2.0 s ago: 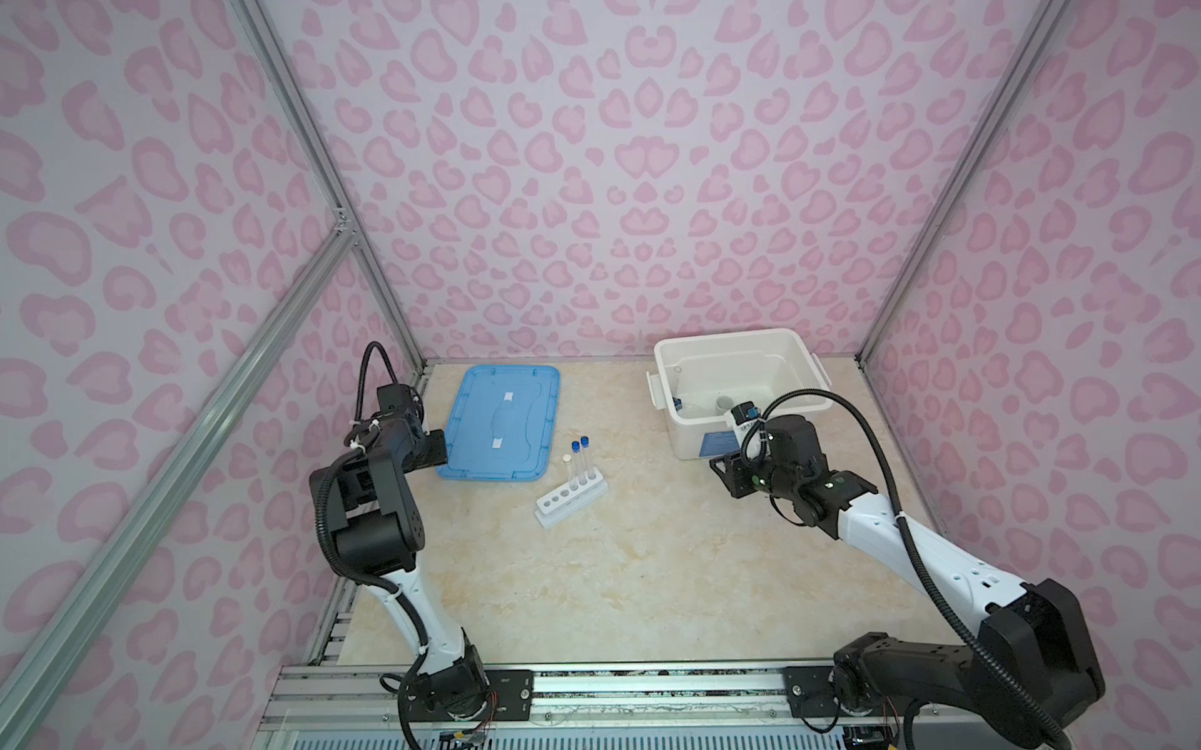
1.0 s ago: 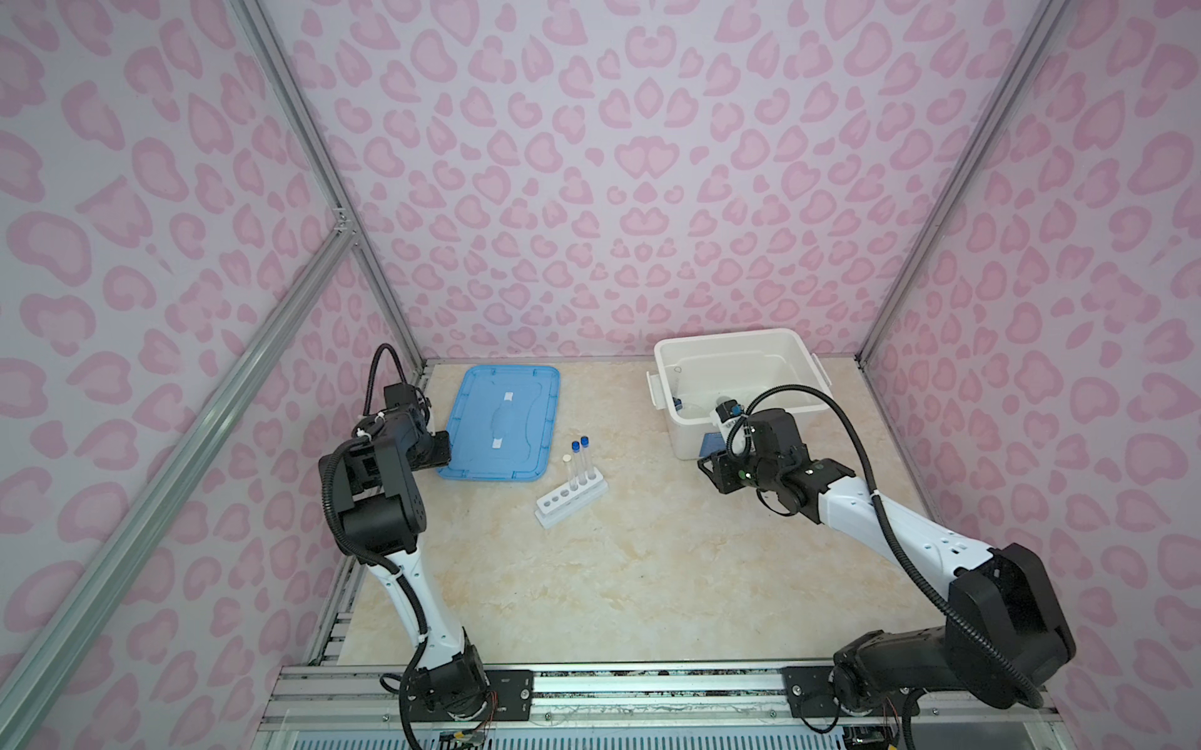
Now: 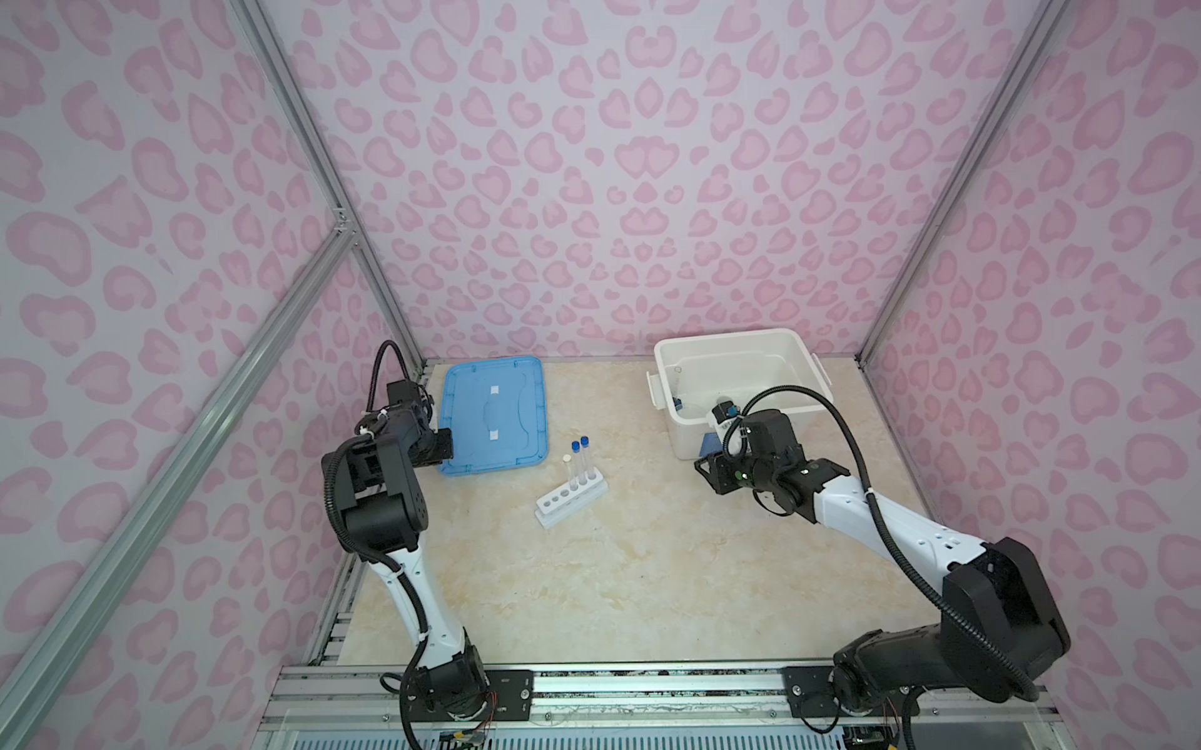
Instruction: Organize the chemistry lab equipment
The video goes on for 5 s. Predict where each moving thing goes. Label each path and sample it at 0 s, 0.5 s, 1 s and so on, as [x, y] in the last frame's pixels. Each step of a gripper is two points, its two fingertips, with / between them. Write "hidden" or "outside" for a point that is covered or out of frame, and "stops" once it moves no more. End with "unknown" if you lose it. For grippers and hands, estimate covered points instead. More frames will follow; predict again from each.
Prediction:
blue plastic lid: [493, 414] [488, 397] [480, 352] [534, 349] [587, 345] [602, 352] [614, 352] [620, 336] [639, 325] [685, 329] [697, 334]
robot's left gripper: [439, 459]/[441, 458] [428, 431]/[430, 430] [411, 395]/[413, 395] [460, 372]/[462, 372] [490, 374]/[492, 374] [501, 377]/[503, 378] [516, 384]/[518, 385] [515, 383]/[520, 384] [501, 371]/[530, 377] [501, 340]/[531, 337] [543, 317]/[567, 305]
robot's right gripper: [695, 465]/[708, 461] [688, 466]/[700, 461] [670, 450]/[684, 445] [646, 405]/[661, 394] [649, 404]/[663, 393] [648, 400]/[661, 391] [652, 393]/[659, 389] [655, 387]/[658, 386] [677, 369]/[681, 368] [744, 367]/[750, 364] [758, 372]/[764, 368]

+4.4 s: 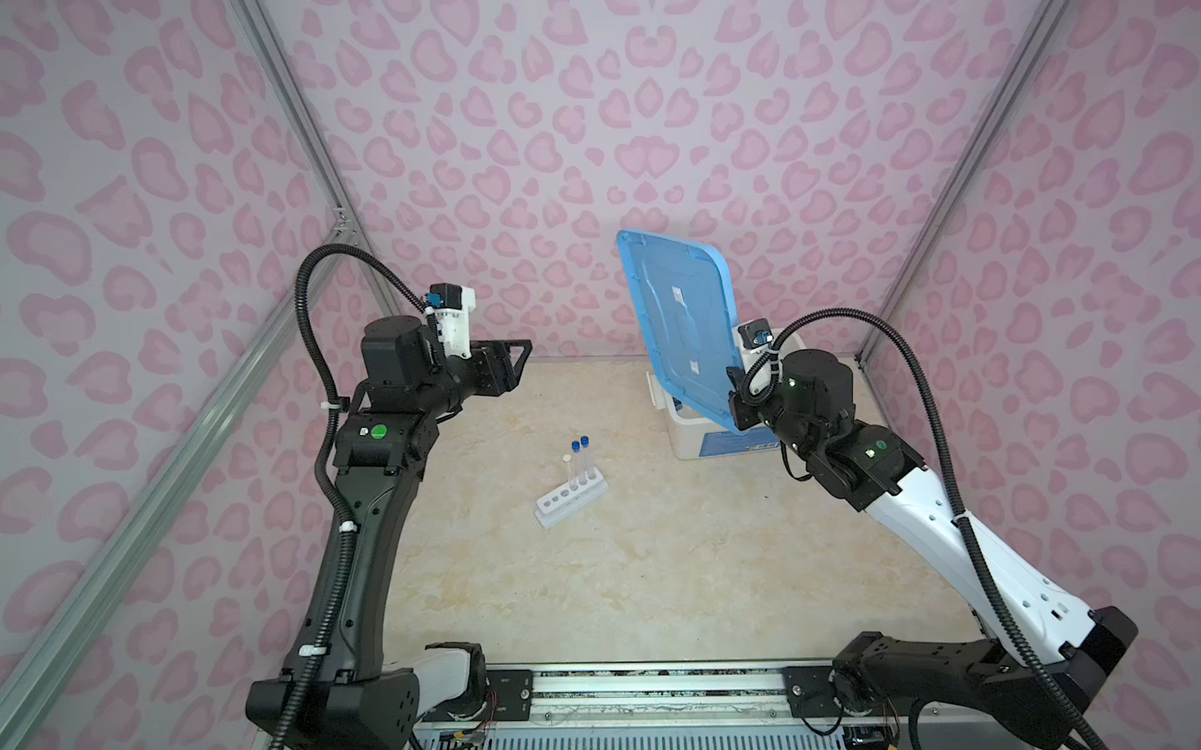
blue plastic lid: [683, 328] [694, 333] [706, 338] [717, 343] [707, 353] [707, 355] [710, 360] [707, 364] [702, 365] stops
robot's left gripper: [498, 345]/[530, 345] [534, 319]/[559, 308] [571, 314]/[593, 301] [609, 323]/[628, 308] [622, 329]/[638, 313] [614, 336]/[623, 312] [573, 324]/[597, 311] [570, 352]/[599, 345] [606, 354]/[626, 339] [616, 351]/[628, 339] [620, 347]/[626, 340]
robot's right gripper: [729, 369]/[735, 366] [760, 367]/[766, 364] [753, 379]/[758, 376] [749, 379]/[754, 376] [739, 384]/[742, 380] [740, 389]/[743, 385] [743, 392]/[747, 389] [734, 396]/[736, 392] stops

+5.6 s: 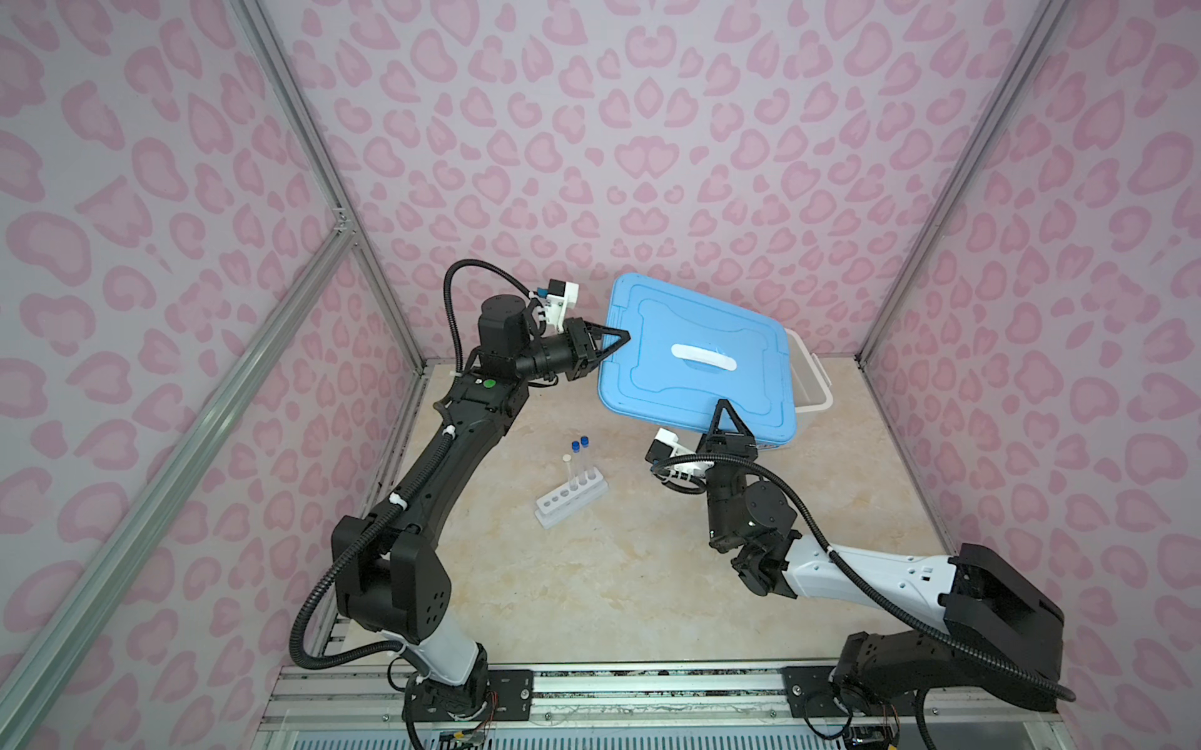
blue plastic lid: [698, 358] [688, 346] [682, 338] [684, 341] [690, 340] [699, 337] [704, 337] [706, 337] [707, 339] stops
robot's left gripper: [625, 339]/[627, 335] [626, 316]/[628, 313] [623, 311]/[625, 308] [625, 314]/[626, 311] [628, 312]/[629, 309] [640, 309]/[642, 306] [644, 308]/[646, 306] stops
robot's right gripper: [716, 413]/[724, 401] [723, 436]/[741, 417] [752, 442]/[784, 426] [790, 412]/[819, 413] [779, 406]/[797, 412] [775, 396]/[788, 400] stops

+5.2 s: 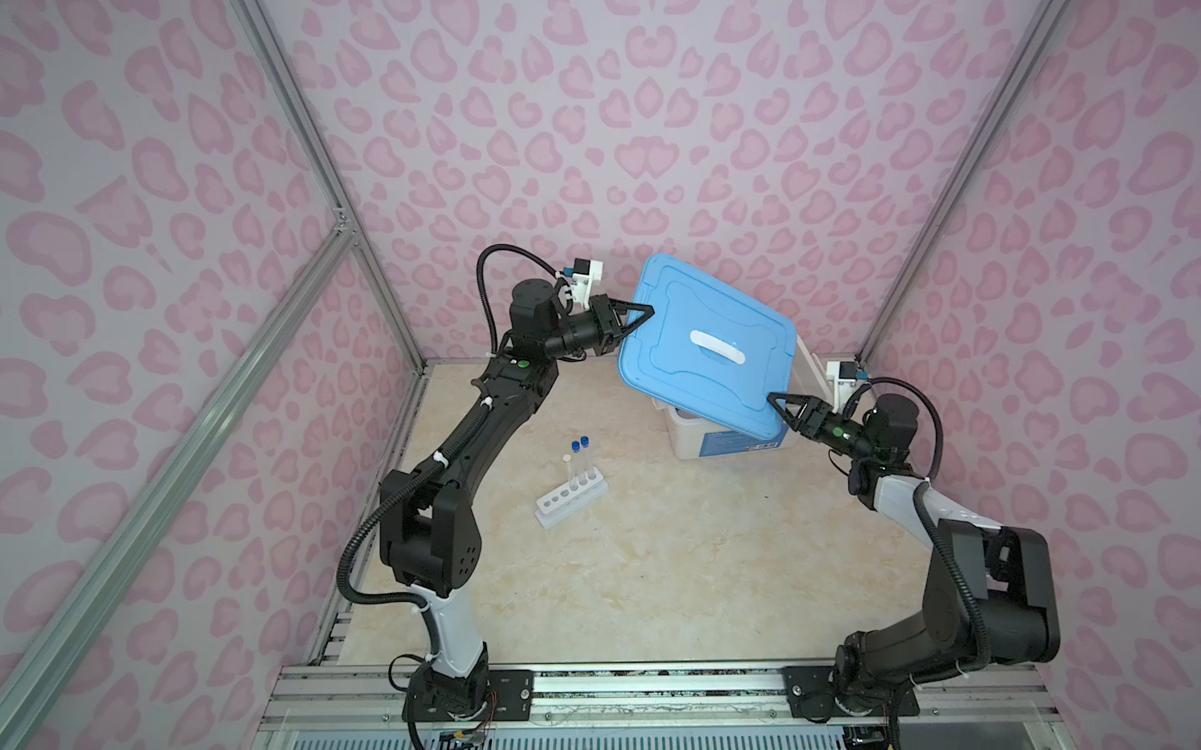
blue plastic lid: [708, 349] [712, 347] [721, 349] [721, 358] [725, 355] [730, 359] [737, 362] stops
robot's left gripper: [652, 312]/[653, 310] [654, 313]/[655, 311] [656, 322]/[657, 320] [657, 346]/[663, 339] [658, 349]/[666, 342] [654, 359]/[665, 350] [658, 363]/[670, 354] [663, 368]/[676, 359] [666, 375]/[679, 366] stops
robot's right gripper: [770, 396]/[778, 401] [770, 387]/[774, 391] [783, 378]/[787, 384] [786, 378]/[790, 385] [790, 367]/[795, 373] [797, 370]/[801, 376] [802, 364]/[806, 371] [806, 363]/[811, 370] stops

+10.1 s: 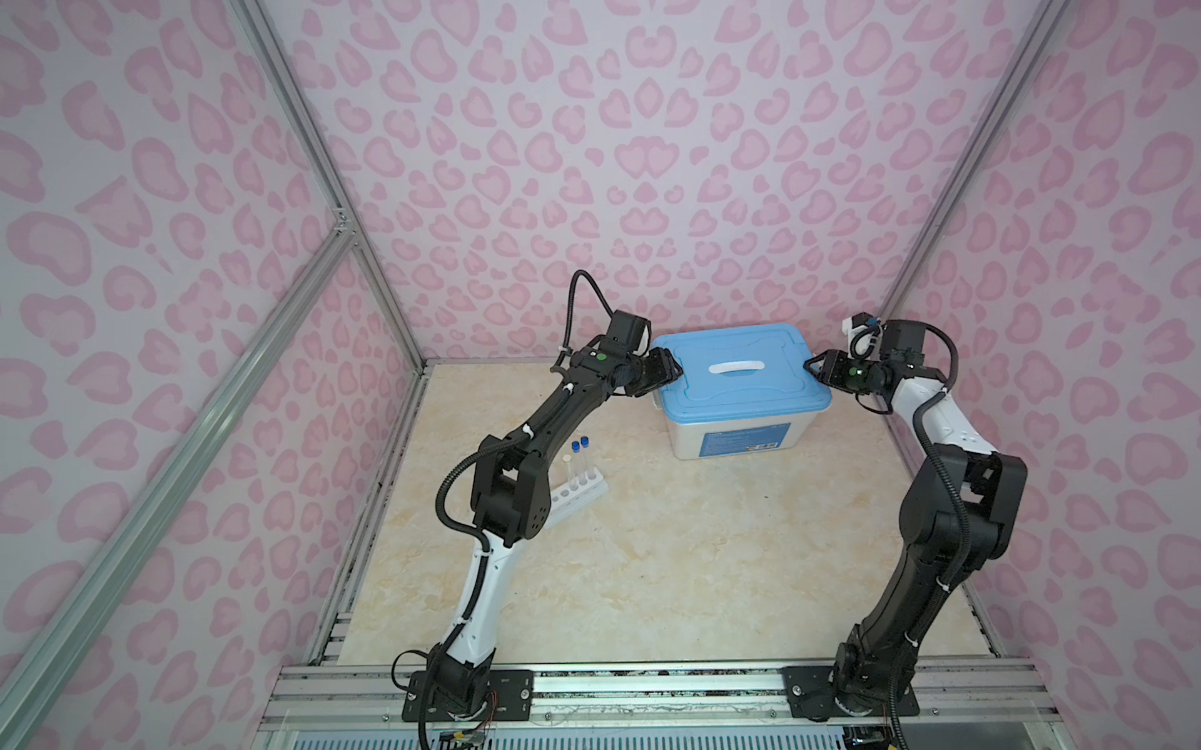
robot's left gripper: [662, 381]/[683, 371] [662, 381]/[684, 370] [661, 382]/[686, 371] [650, 378]/[680, 368] [649, 374]/[680, 364] [644, 364]/[675, 355] [636, 366]/[668, 358] [651, 371]/[683, 366] [666, 379]/[700, 377] [681, 388]/[714, 389] [682, 390]/[715, 391]
robot's right gripper: [805, 365]/[818, 370] [807, 364]/[820, 368] [808, 363]/[821, 366] [811, 366]/[823, 368] [811, 365]/[823, 368] [807, 370]/[819, 373] [801, 383]/[812, 386] [798, 383]/[819, 389] [804, 392]/[829, 404] stops

